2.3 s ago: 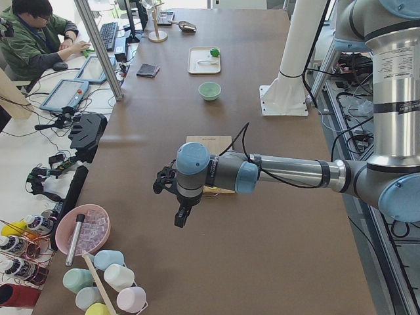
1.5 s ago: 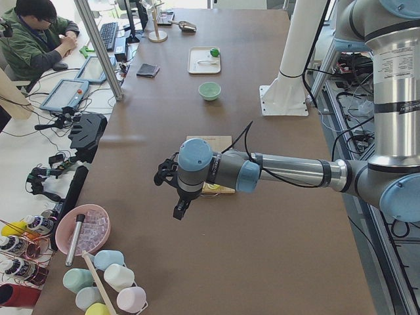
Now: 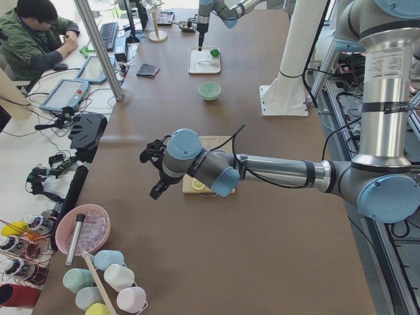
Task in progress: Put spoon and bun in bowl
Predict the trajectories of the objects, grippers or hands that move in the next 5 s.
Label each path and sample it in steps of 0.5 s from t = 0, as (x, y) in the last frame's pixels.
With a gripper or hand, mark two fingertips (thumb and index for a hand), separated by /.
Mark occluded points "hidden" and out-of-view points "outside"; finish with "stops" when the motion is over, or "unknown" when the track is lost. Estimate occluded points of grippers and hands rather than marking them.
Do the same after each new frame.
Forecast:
white spoon: (207, 62) (207, 62) (207, 62) (206, 62) (206, 63) (204, 71) (206, 82) (207, 89) stops
robot's left gripper: (157, 195)/(173, 178) (159, 196)/(175, 179) (160, 197)/(176, 180) (161, 198)/(177, 181) (161, 198)/(177, 181) (162, 198)/(177, 181) (162, 198)/(178, 181) (162, 198)/(178, 181) (165, 193)/(180, 176) (173, 174)/(185, 156) (183, 159)/(192, 144)
robot's right gripper: (199, 52)/(200, 46) (203, 63)/(205, 57) (205, 65)/(206, 63) (205, 65)/(205, 64) (200, 65)/(201, 63) (200, 71)/(202, 70) (206, 81)/(208, 79) (202, 82)/(207, 79) (195, 70)/(203, 64) (193, 45)/(197, 38) (198, 21)/(196, 15)

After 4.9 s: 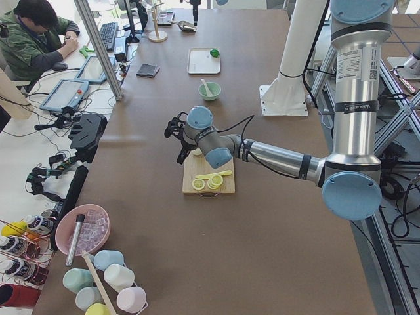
white bun: (198, 150) (198, 150) (198, 150) (197, 148) (196, 140) (201, 122) (208, 99) (209, 92) stops
human hand on the left: (65, 39)/(68, 42) (60, 37)/(54, 46) (60, 38)/(51, 45) (62, 39)/(53, 46) outside outside (64, 37)/(67, 42) (63, 36)/(63, 43) (62, 36)/(60, 43) (61, 37)/(59, 42) (59, 37)/(57, 42)
robot's left gripper: (181, 161)/(190, 146) (183, 157)/(192, 144) (190, 153)/(197, 141) (193, 151)/(198, 144) (193, 144)/(195, 143) (192, 121)/(193, 119) (203, 96)/(203, 95) (206, 86)/(206, 84) (206, 91)/(210, 80) (197, 102)/(203, 91) (177, 140)/(185, 127)
robot's right gripper: (195, 26)/(195, 20) (204, 10)/(202, 5) (208, 6)/(205, 1) (208, 5)/(205, 1) (208, 5)/(205, 1) (209, 6)/(206, 1) (211, 4)/outside (212, 4)/outside (211, 4)/outside (215, 3)/outside (220, 4)/outside

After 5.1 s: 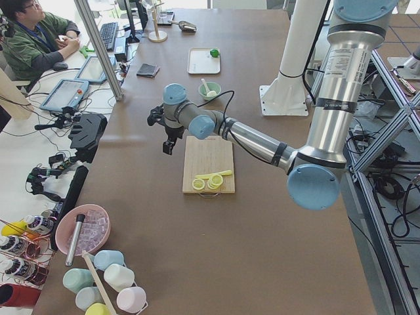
robot's left gripper: (171, 153)/(180, 138) (169, 204)/(181, 185) (172, 229)/(181, 206) (181, 233)/(188, 209) stops

